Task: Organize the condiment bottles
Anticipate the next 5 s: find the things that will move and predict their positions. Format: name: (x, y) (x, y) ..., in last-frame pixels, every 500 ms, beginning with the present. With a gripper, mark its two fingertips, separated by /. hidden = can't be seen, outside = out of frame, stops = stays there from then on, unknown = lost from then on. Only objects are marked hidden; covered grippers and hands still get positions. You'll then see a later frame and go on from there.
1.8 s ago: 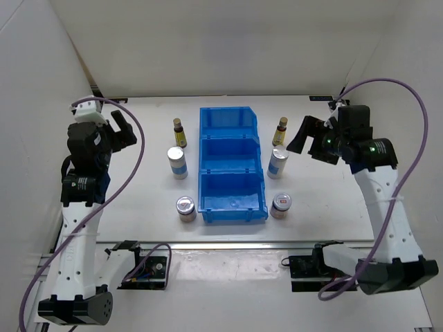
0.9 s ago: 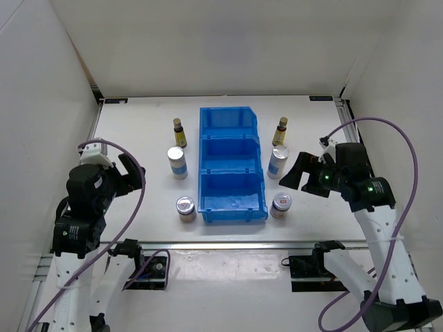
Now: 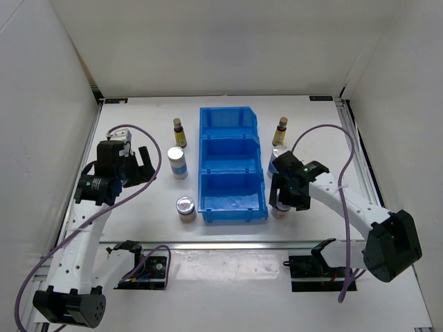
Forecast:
short jar with silver lid: (280, 205) (277, 192) (257, 193) (247, 195) stops
short jar with silver lid: (186, 209) (186, 209) (186, 209) (186, 209) (186, 209) (186, 209) (182, 208) (189, 191) (211, 189) (219, 195) (219, 194)
robot's left gripper: (130, 177)/(154, 172) (130, 178)/(154, 173) (132, 178)/(156, 172) (149, 189)/(170, 181) (165, 205)/(188, 199) (172, 210)/(195, 205) (174, 210)/(193, 207) (174, 190)/(193, 187) (208, 188)/(227, 189) (209, 189)/(231, 192) (199, 172)/(224, 173)
robot's right gripper: (274, 205)/(296, 208) (276, 197)/(294, 199) (240, 193)/(258, 189) (240, 198)/(257, 194) (236, 184)/(262, 181) (249, 187)/(276, 184) (251, 189)/(277, 187) (252, 190)/(279, 188) (263, 189)/(290, 188) (274, 175)/(302, 174) (271, 151)/(295, 154)

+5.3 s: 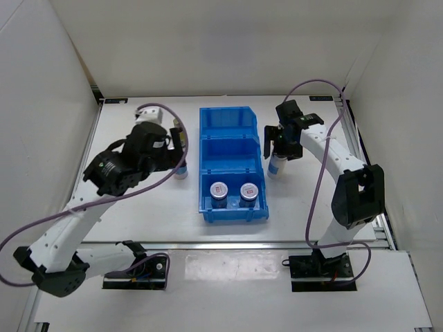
white shaker with blue label: (278, 162) (276, 148) (253, 142) (248, 153) stops
white shaker with blue label: (178, 163) (178, 163) (178, 163) (178, 163) (178, 163) (178, 163) (185, 148) (200, 137) (214, 153) stops
robot's left gripper: (156, 157)/(184, 155) (135, 185)/(162, 182) (138, 182)/(164, 179) (140, 184)/(165, 181) (156, 162)/(180, 158) (164, 154)/(186, 151) (167, 149)/(183, 147) (189, 122)/(207, 122) (207, 146)/(223, 148) (200, 138)/(223, 142) (139, 151)/(165, 151)
robot's right gripper: (267, 157)/(287, 159) (271, 148)/(287, 148) (247, 136)/(262, 135) (240, 152)/(258, 150) (253, 135)/(279, 135) (268, 164)/(294, 163) (272, 170)/(297, 169) (273, 173)/(299, 173) (279, 176)/(305, 176) (282, 152)/(309, 155) (277, 118)/(296, 121)

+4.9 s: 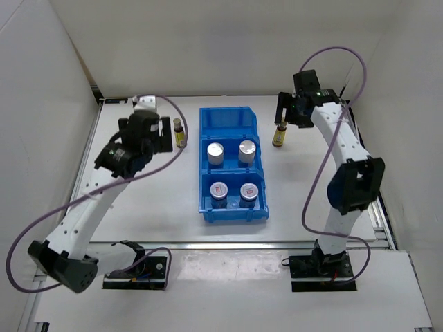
small yellow-label bottle: (280, 132) (280, 132) (278, 133) (276, 120) (249, 118) (245, 127) stops
small yellow-label bottle: (180, 133) (180, 133) (180, 133) (180, 133) (180, 133) (180, 133) (180, 133) (180, 133) (180, 133) (181, 128) (188, 112)
robot's left gripper: (138, 140)/(165, 140) (134, 159)/(160, 158) (134, 158)/(160, 156) (135, 159)/(160, 157) (135, 159)/(160, 157) (135, 159)/(161, 158) (139, 154)/(165, 153) (169, 130)/(191, 128) (169, 129)/(188, 127) (175, 129)/(184, 128) (181, 101)/(191, 100)
robot's right gripper: (278, 123)/(299, 126) (276, 116)/(292, 117) (275, 129)/(284, 129) (274, 117)/(283, 117) (244, 110)/(253, 109) (239, 126)/(253, 124) (258, 110)/(280, 109) (273, 131)/(299, 131) (287, 145)/(314, 142) (289, 152)/(316, 149) (289, 158)/(316, 155)

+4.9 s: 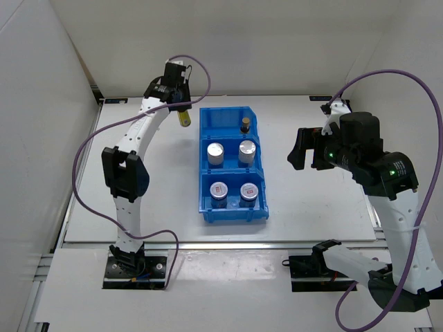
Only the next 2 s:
small yellow-label bottle: (183, 112) (209, 112) (214, 124) (213, 128) (213, 129)
robot's left gripper: (177, 107)/(187, 106) (209, 100)/(219, 100) (209, 124)/(218, 124) (205, 124)/(223, 126) (192, 102)/(215, 103)
robot's right gripper: (289, 157)/(316, 154) (290, 160)/(317, 157) (296, 165)/(324, 162) (297, 168)/(325, 165) (300, 171)/(329, 169)

